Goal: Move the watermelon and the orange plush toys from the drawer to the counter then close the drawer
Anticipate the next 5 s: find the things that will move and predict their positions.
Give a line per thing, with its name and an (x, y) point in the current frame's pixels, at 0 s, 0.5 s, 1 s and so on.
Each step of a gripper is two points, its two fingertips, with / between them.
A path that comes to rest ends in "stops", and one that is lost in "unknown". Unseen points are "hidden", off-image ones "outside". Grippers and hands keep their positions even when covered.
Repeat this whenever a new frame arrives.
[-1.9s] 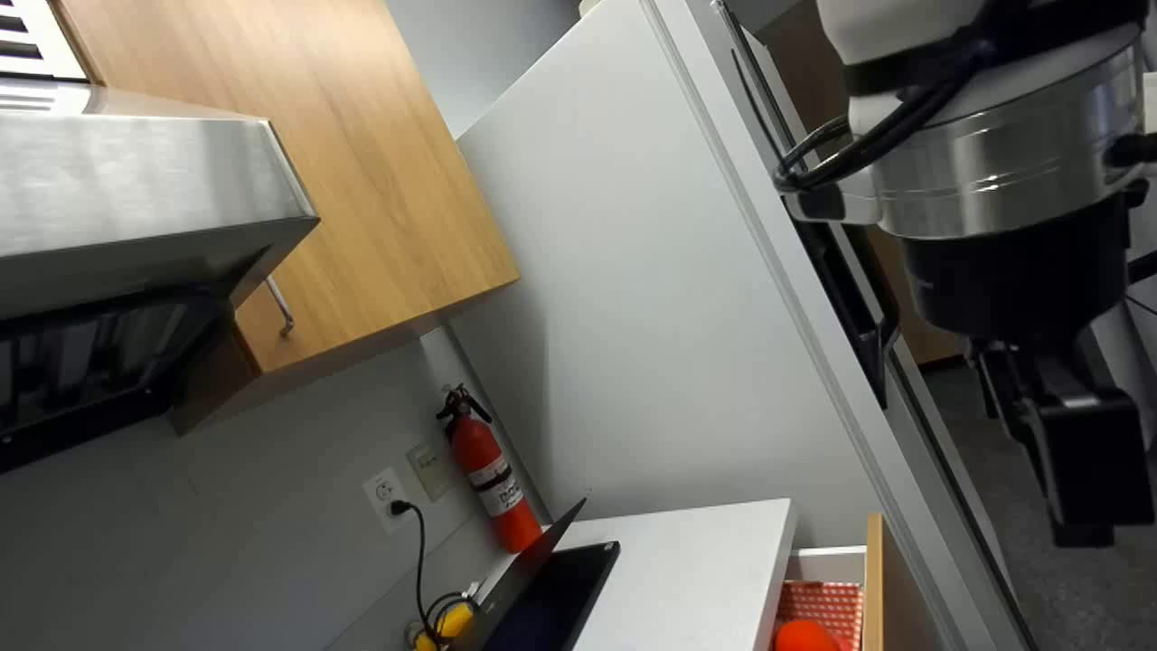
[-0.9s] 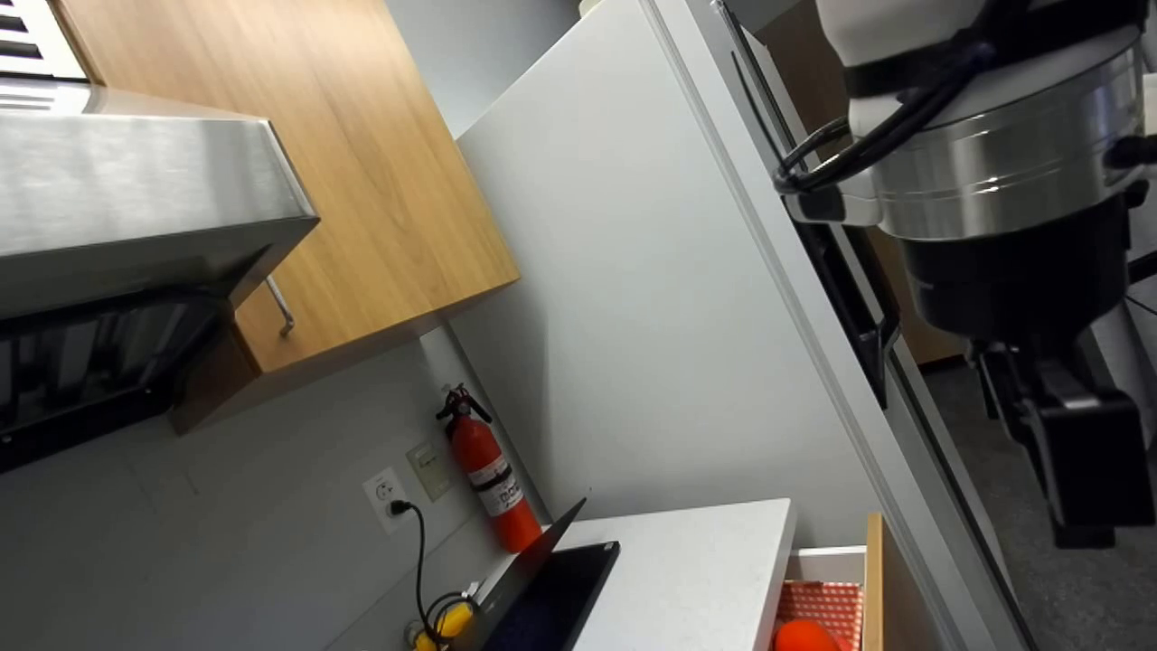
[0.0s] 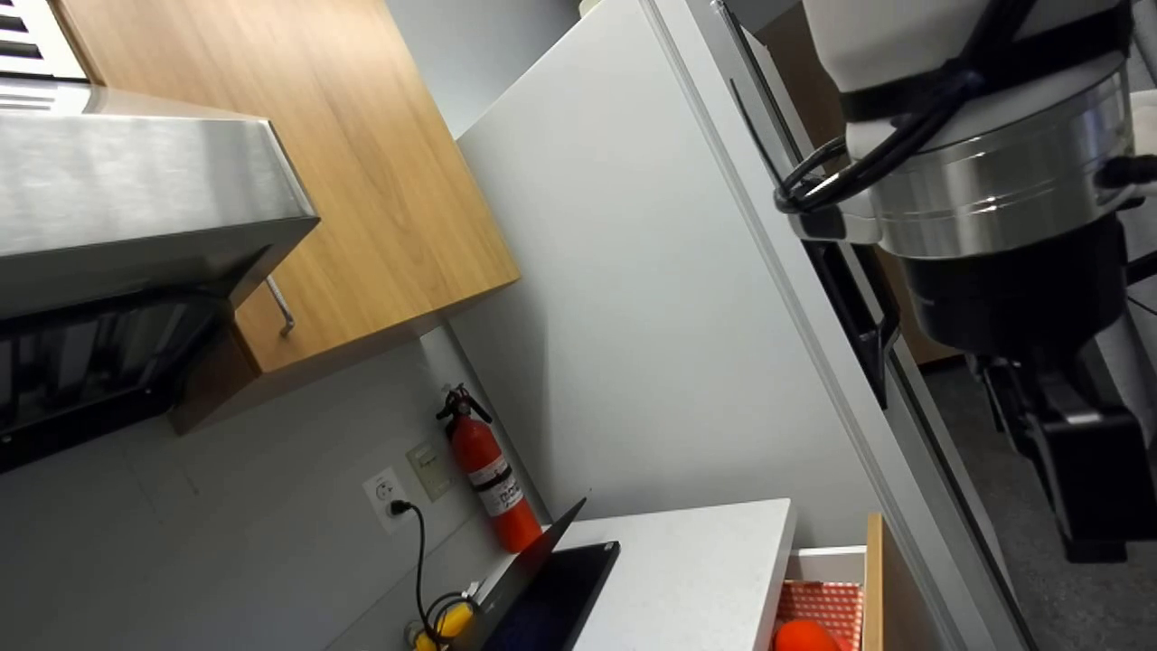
gripper: (1012, 425)/(1083, 542) (1024, 462)/(1092, 582) (991, 497)/(1026, 608) (961, 518)/(977, 621) (892, 498)/(887, 588) (883, 501)/(876, 591) (889, 510)/(884, 601) (855, 533)/(851, 624) (830, 572)/outside (830, 607)/outside outside

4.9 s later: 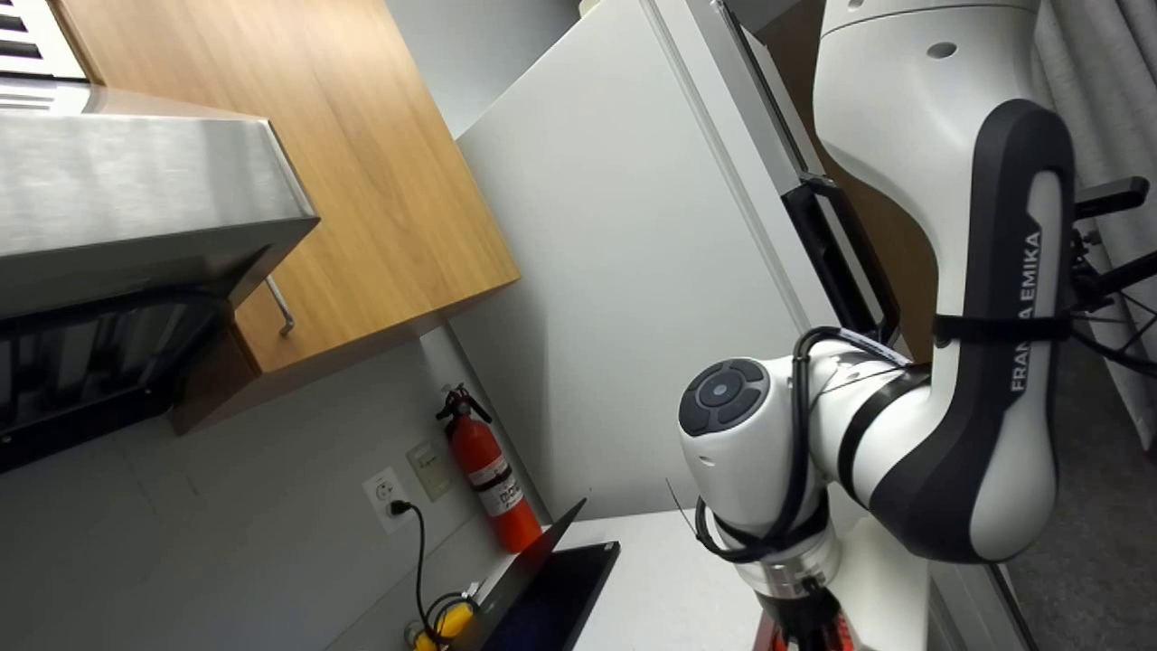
round orange plush: (806, 646) (806, 646) hidden hidden hidden hidden hidden hidden hidden (976, 649) hidden
white drawer with wooden front: (828, 600) (828, 600) (828, 600) (833, 600) (842, 600) (864, 600) (894, 600) (920, 599) (942, 599) stops
red checkered basket: (806, 622) (806, 622) (806, 622) (812, 622) (821, 622) (851, 622) (894, 622) (933, 622) (967, 622) stops
gripper: (832, 645)/outside outside outside outside outside outside outside outside outside outside outside

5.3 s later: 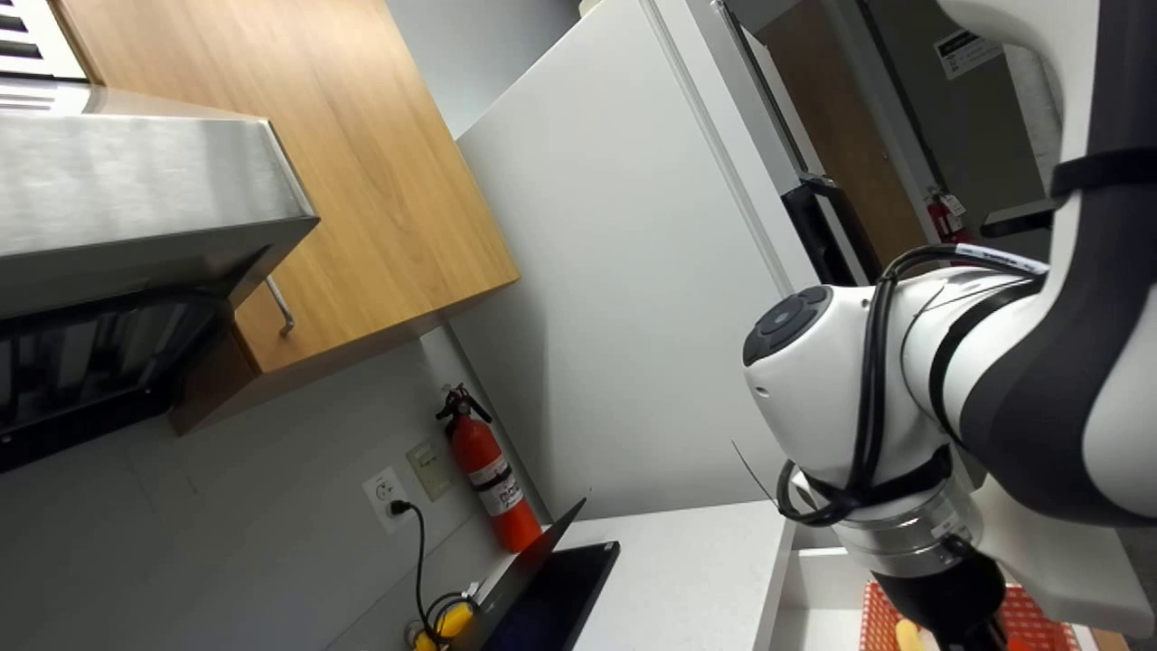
gripper: outside outside outside outside outside outside outside outside outside outside (872, 561)/(872, 571)

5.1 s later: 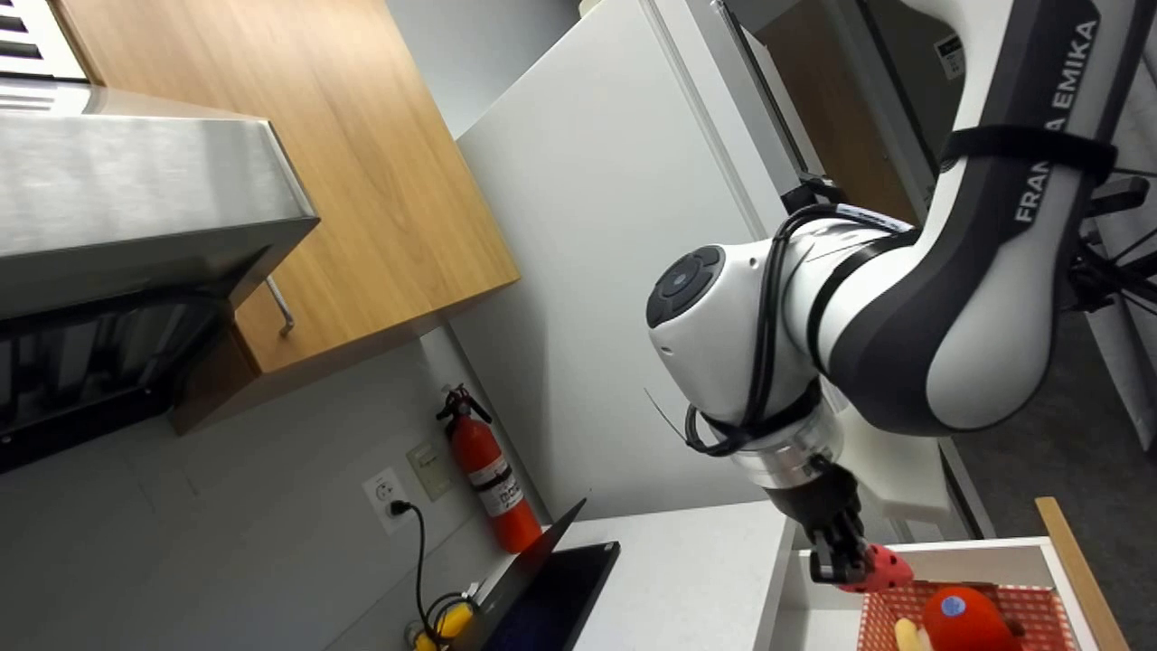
watermelon slice plush: (871, 568) (776, 538) (722, 546) (683, 594) (644, 622) (630, 629) stops
gripper: (859, 555)/(860, 565) (765, 527)/(766, 536) (717, 542)/(717, 551) (705, 539)/(706, 584) (705, 520)/(707, 600) (737, 520)/(738, 601) (794, 521)/(792, 606) (862, 524)/(866, 616) (933, 533)/(944, 630) (1006, 552)/(1004, 649) (1036, 563)/outside

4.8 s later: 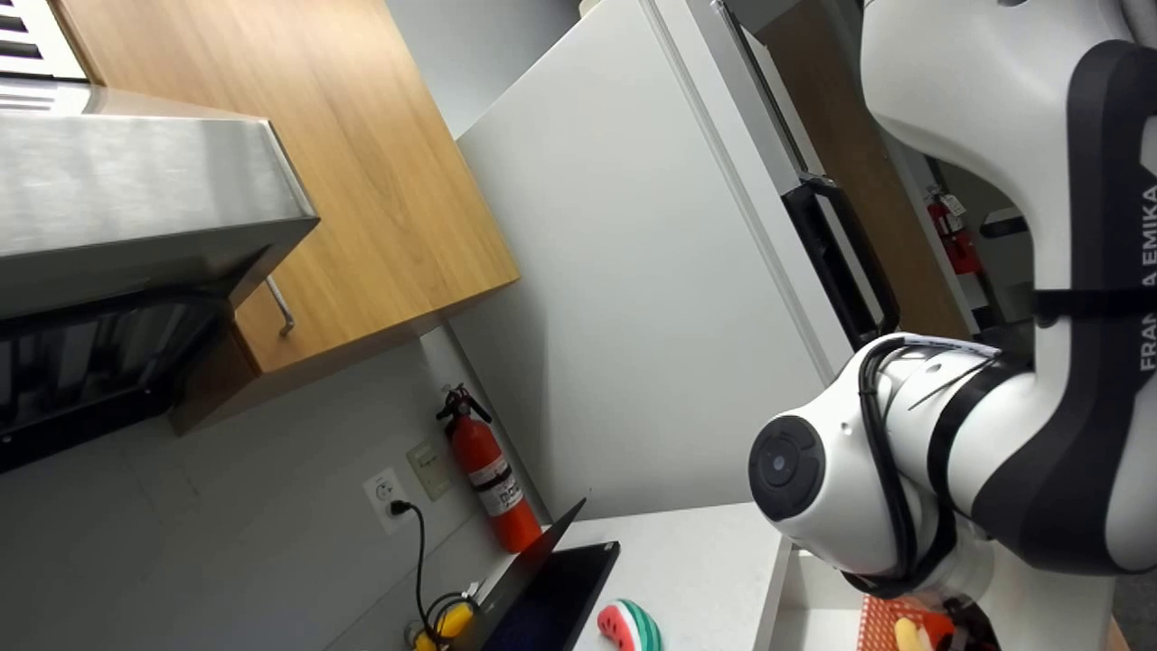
gripper: (1035, 565)/outside (1015, 554)/(984, 637) (984, 550)/(947, 627) (1000, 566)/(958, 640) (996, 574)/(950, 645) (1013, 590)/outside (1013, 591)/outside (1008, 612)/(983, 648) (993, 624)/(985, 638) (917, 609)/(910, 622) (824, 554)/(820, 567)

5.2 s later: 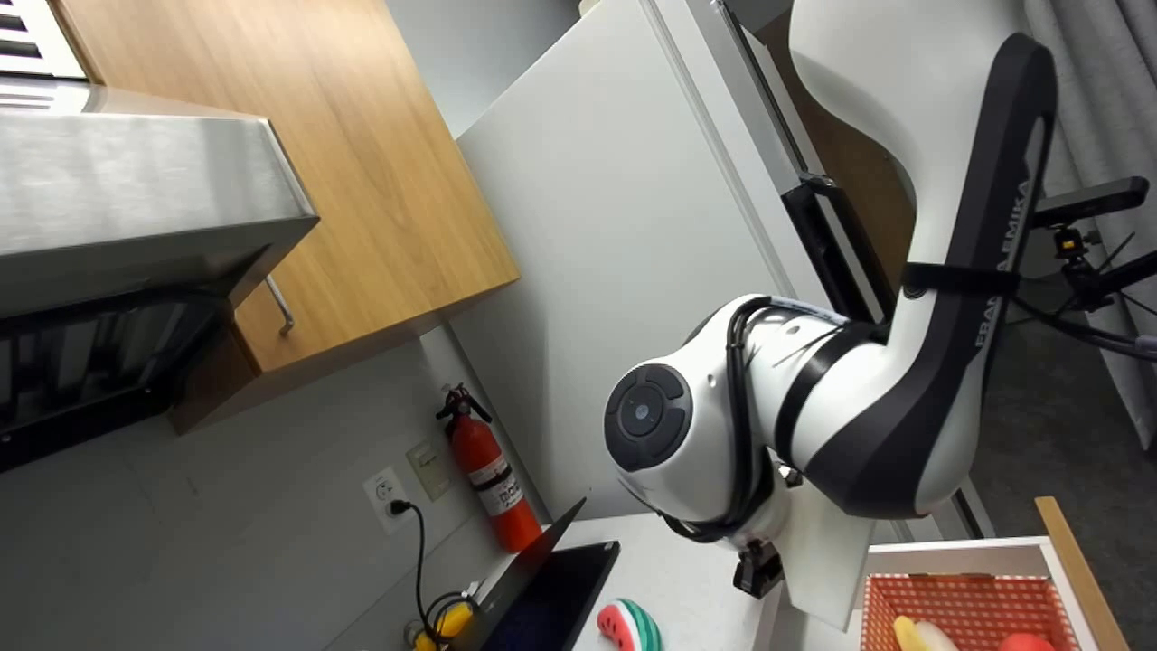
gripper: (790, 540)/(786, 553) (729, 526)/(727, 538) (720, 526)/(711, 568) (719, 509)/(703, 582) (710, 506)/(690, 580) (743, 514)/(721, 594) (800, 508)/(776, 593) (887, 515)/(869, 609) (974, 567)/(972, 618) (1075, 635)/(1075, 636) outside

